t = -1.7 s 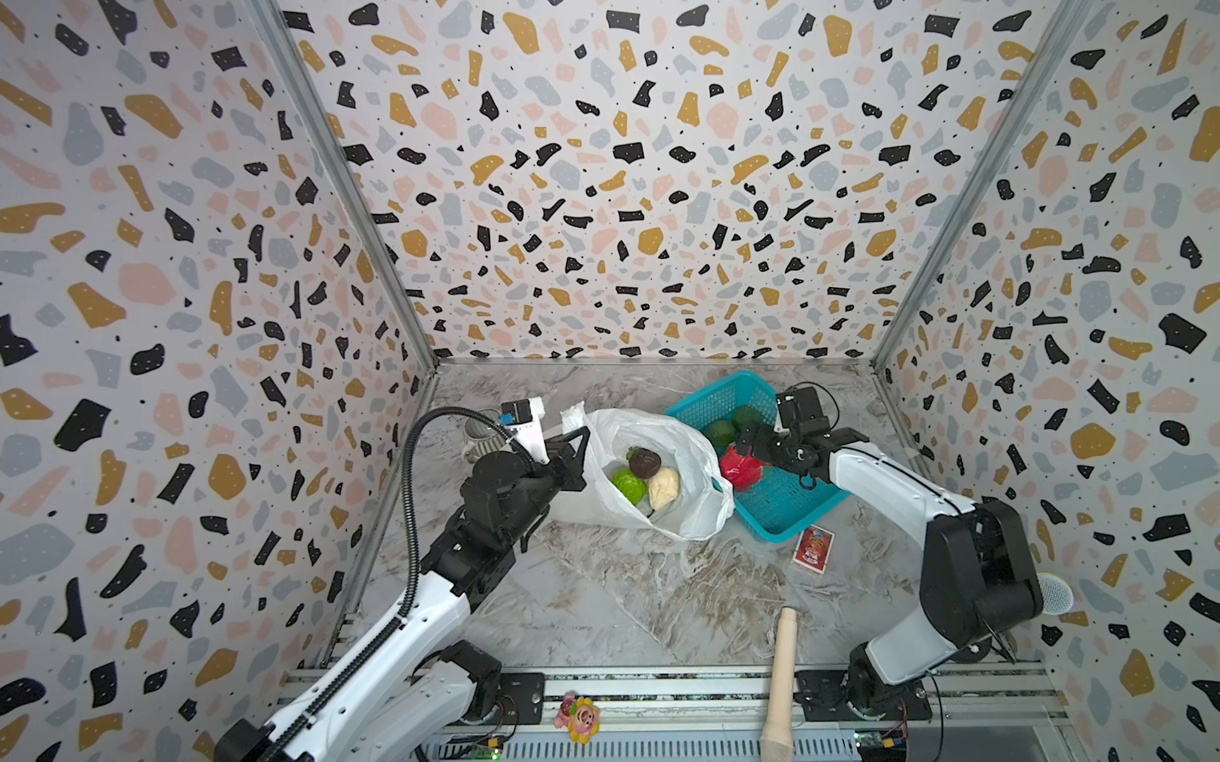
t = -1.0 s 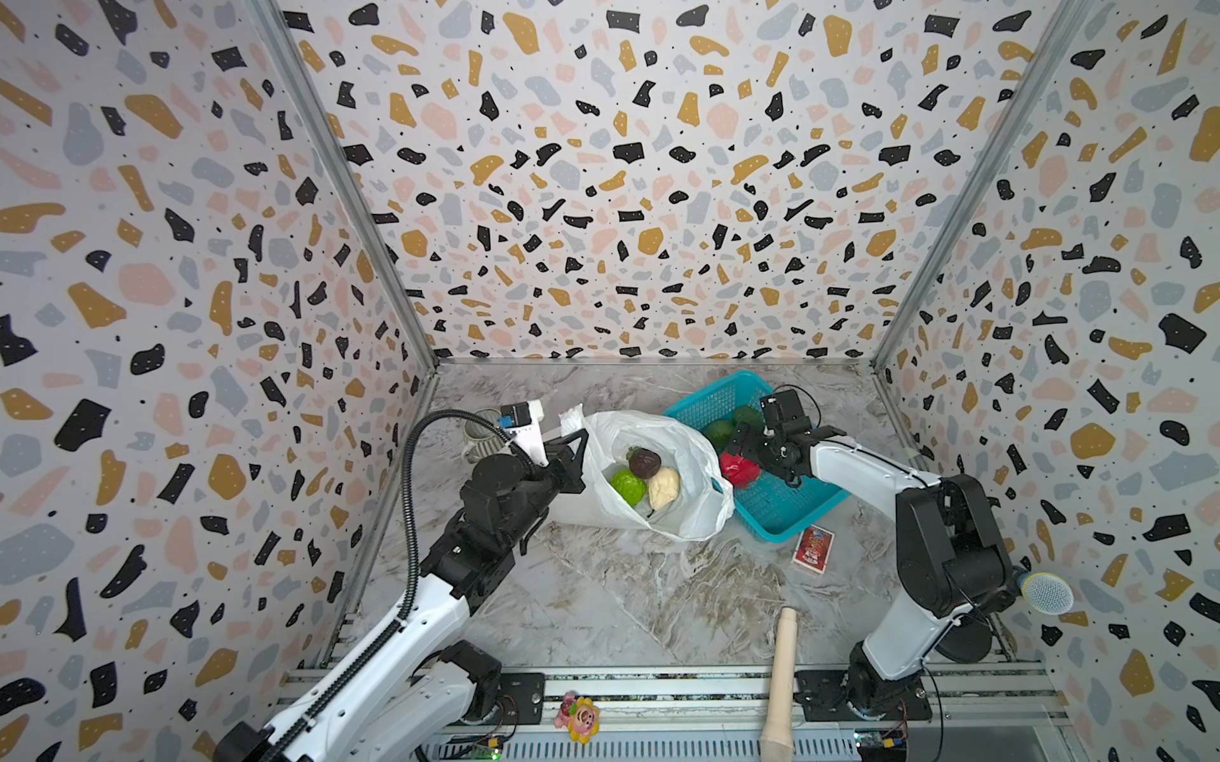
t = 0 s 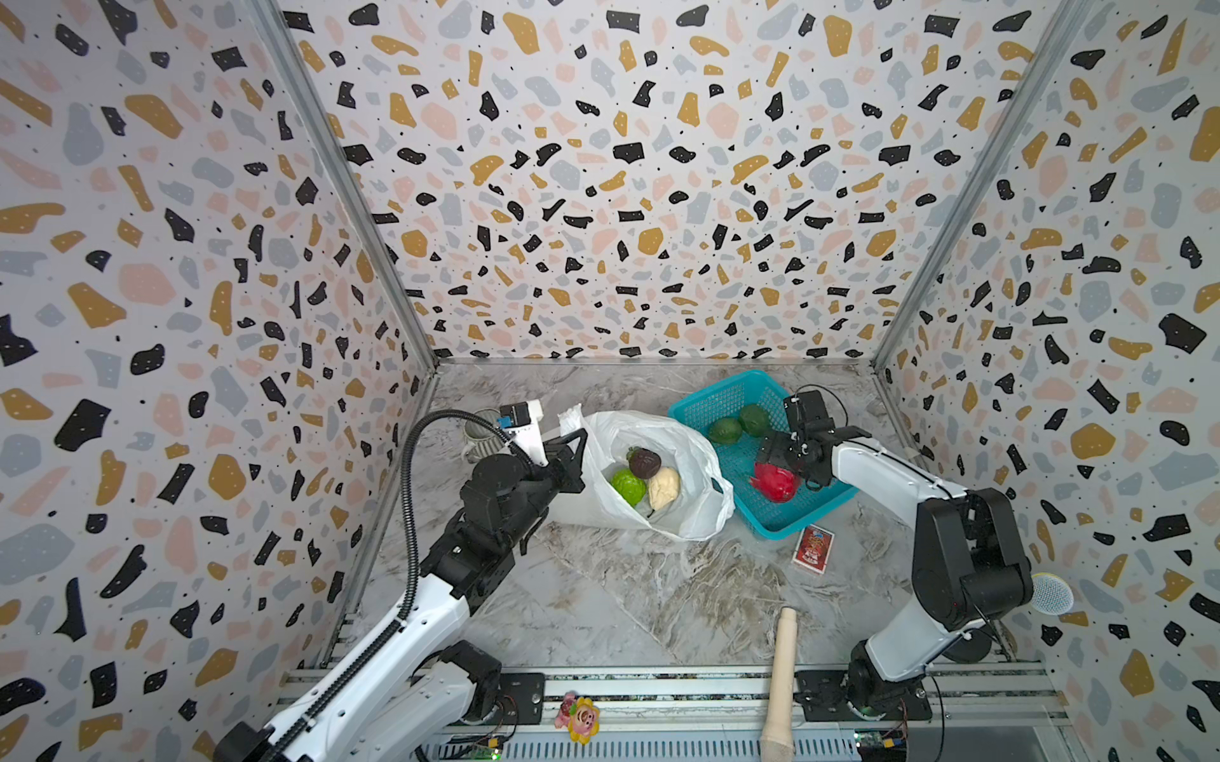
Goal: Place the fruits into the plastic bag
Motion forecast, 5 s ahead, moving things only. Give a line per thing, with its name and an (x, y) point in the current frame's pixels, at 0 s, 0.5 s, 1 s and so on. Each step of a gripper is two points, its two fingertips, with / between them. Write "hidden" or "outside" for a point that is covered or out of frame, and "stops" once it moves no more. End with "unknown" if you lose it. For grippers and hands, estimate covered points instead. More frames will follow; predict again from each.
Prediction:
red dragon fruit: (774, 478) (768, 478) (766, 479) (766, 482) (752, 430) (656, 450) (661, 486) (666, 501) (642, 475) hidden (608, 469)
robot's right gripper: (764, 452)/(808, 468) (767, 453)/(813, 465) (755, 459)/(800, 470) (748, 477)/(787, 485) (737, 440)/(774, 444) (644, 475)/(668, 447) (652, 512)/(674, 481) (665, 537)/(686, 506) (632, 502)/(656, 475) (588, 480)/(615, 458) (589, 475)/(621, 448)

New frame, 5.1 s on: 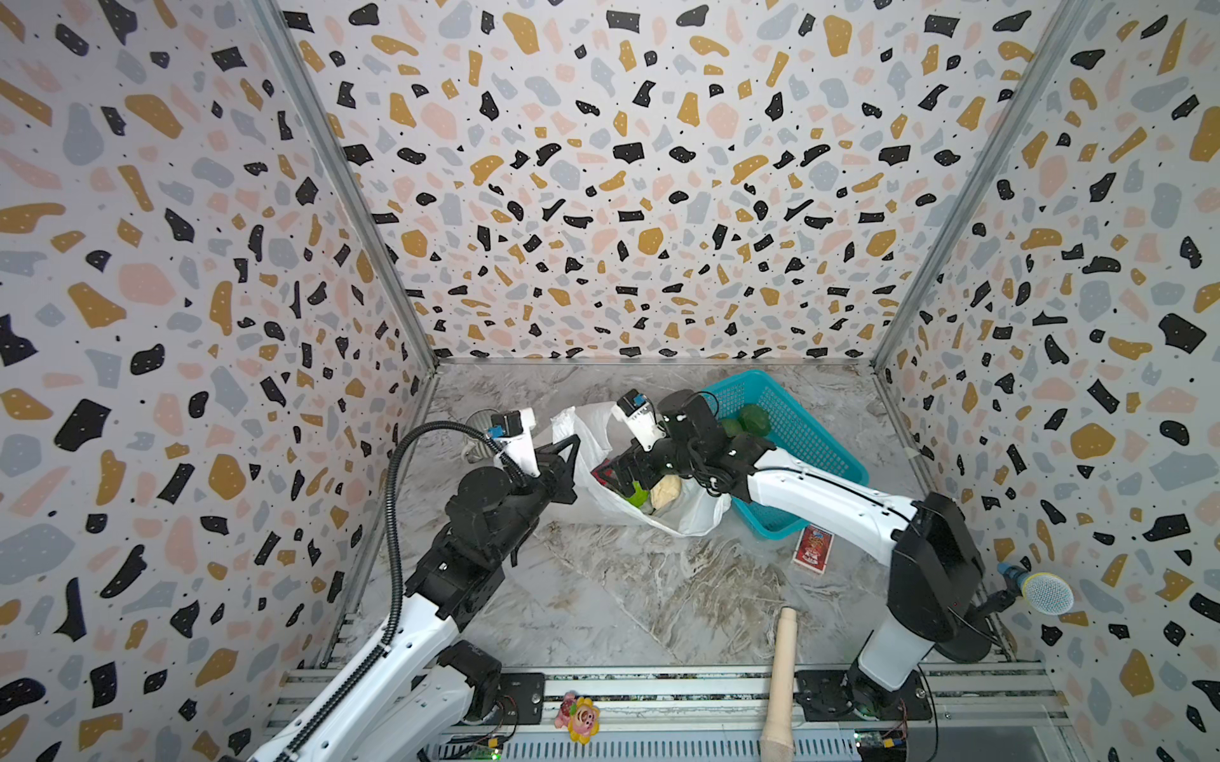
dark green avocado: (724, 431) (724, 431) (724, 430) (724, 429) (728, 421) (732, 406) (644, 442) (622, 469) (612, 485) (602, 499) (602, 499)
robot's right gripper: (597, 474)/(629, 446) (663, 439)/(700, 415) (717, 414)/(755, 419) (710, 436)/(746, 447) (713, 428)/(732, 437) (718, 409)/(739, 414) (634, 458)/(653, 446) (575, 493)/(603, 468) (651, 415)/(692, 397) (741, 401)/(782, 410) (734, 405)/(771, 412)

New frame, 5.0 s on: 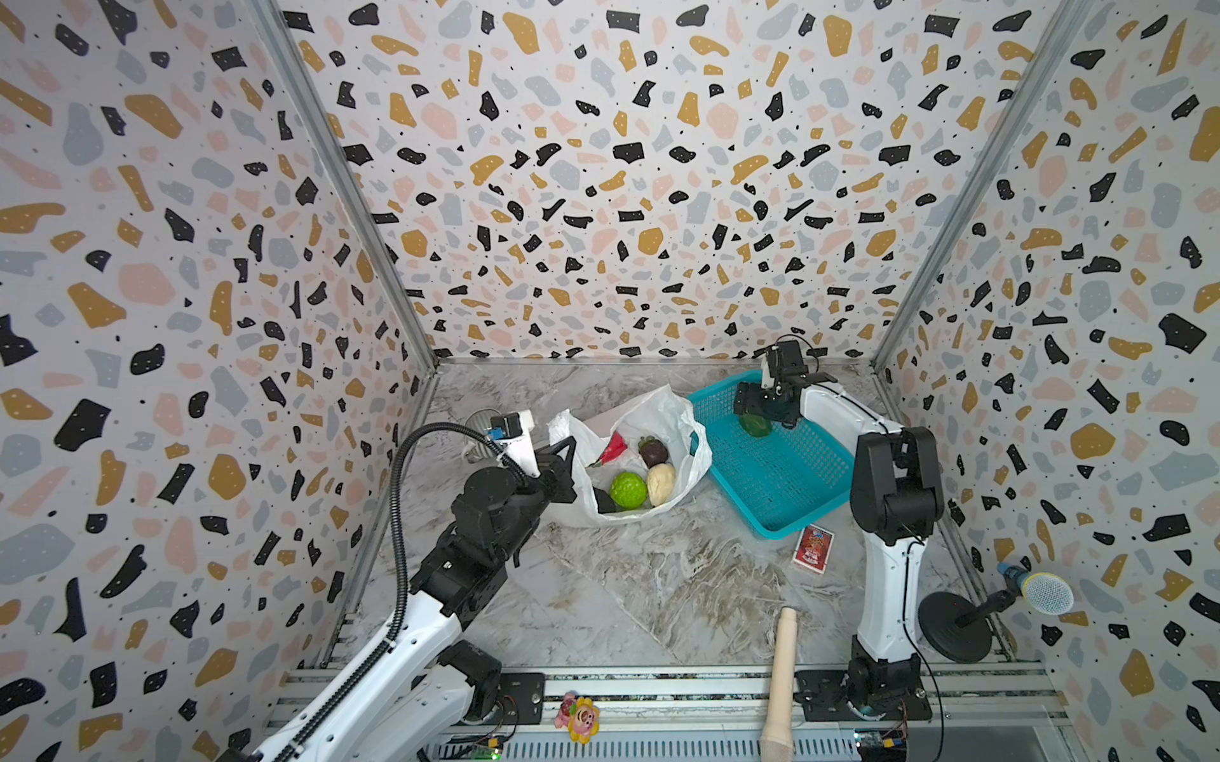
red dragon fruit: (608, 451) (608, 451) (608, 451) (608, 451) (607, 453) (608, 451) (609, 450) (610, 448) (633, 450) hidden hidden
dark green avocado: (753, 419) (751, 419) (721, 385) (621, 482) hidden hidden hidden hidden hidden hidden hidden
white plastic bag: (629, 459) (629, 459) (629, 459) (623, 459) (623, 460) (624, 462) (621, 455) (621, 434) (625, 451) (632, 451) (621, 450)
dark purple fruit: (652, 451) (652, 451) (652, 451) hidden hidden (652, 451) (647, 442) (635, 419) hidden hidden hidden
robot's left gripper: (573, 440)/(574, 440) (573, 442)/(574, 442) (574, 442)/(575, 442) (567, 438)/(568, 437) (565, 438)/(566, 438) (564, 445)/(565, 445) (562, 445)/(563, 445) (578, 425)/(579, 425) (609, 419)/(611, 419) (659, 421)/(664, 422) (575, 369)/(630, 379)
robot's right gripper: (735, 404)/(772, 411) (736, 422)/(756, 426) (703, 391)/(725, 390) (604, 486)/(625, 475) (603, 463)/(639, 441) (686, 432)/(722, 428) (678, 445)/(679, 445) (660, 332)/(660, 332) (659, 398)/(660, 398) (707, 401)/(734, 398) (788, 387)/(820, 393)

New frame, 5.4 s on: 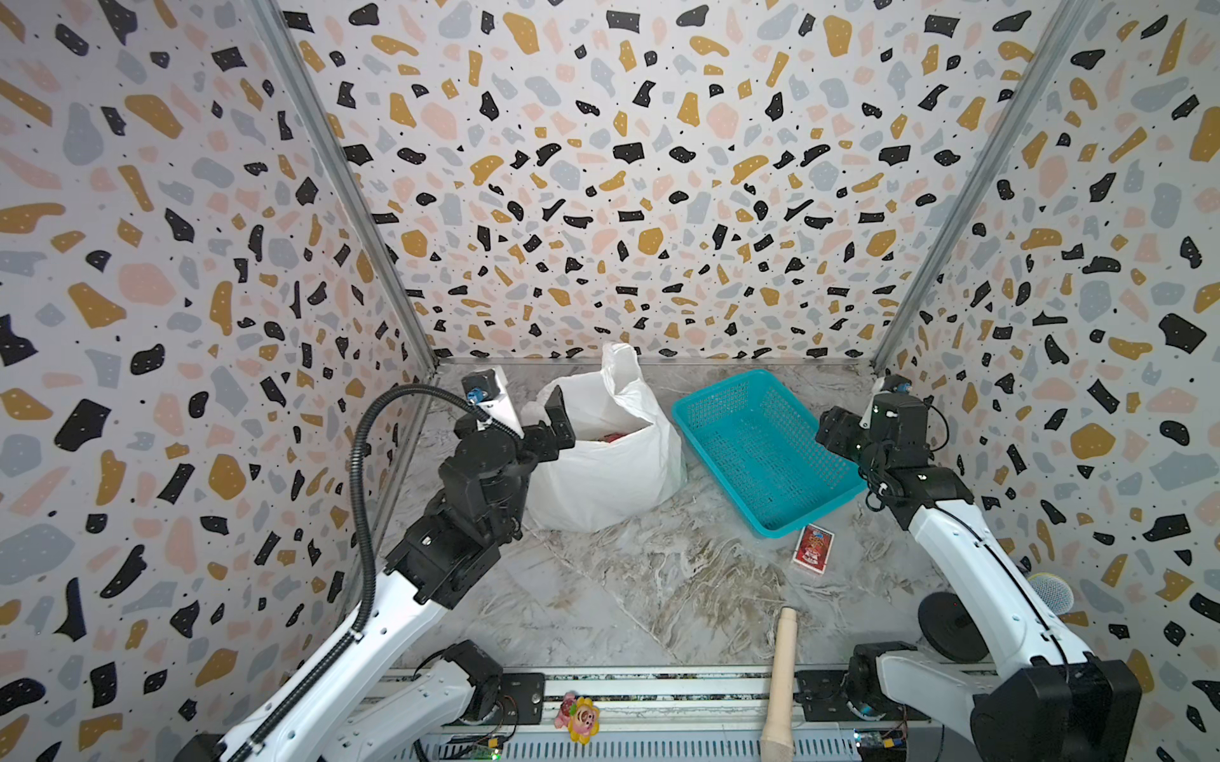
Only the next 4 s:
teal plastic basket: (770, 451) (770, 451) (770, 451) (770, 451) (764, 444) (748, 424) (728, 404) stops
robot's left gripper: (496, 398)/(559, 390) (507, 411)/(567, 403) (475, 387)/(538, 373) (403, 441)/(461, 407) (426, 485)/(476, 454) (452, 502)/(497, 472) (439, 502)/(480, 469) (420, 502)/(463, 471) (422, 507)/(468, 478)
robot's right gripper: (825, 415)/(861, 432) (810, 461)/(834, 486) (752, 433)/(775, 448) (849, 409)/(876, 433) (845, 489)/(865, 522) (770, 447)/(792, 468) (795, 426)/(828, 442) (811, 477)/(861, 491) (814, 474)/(864, 482)

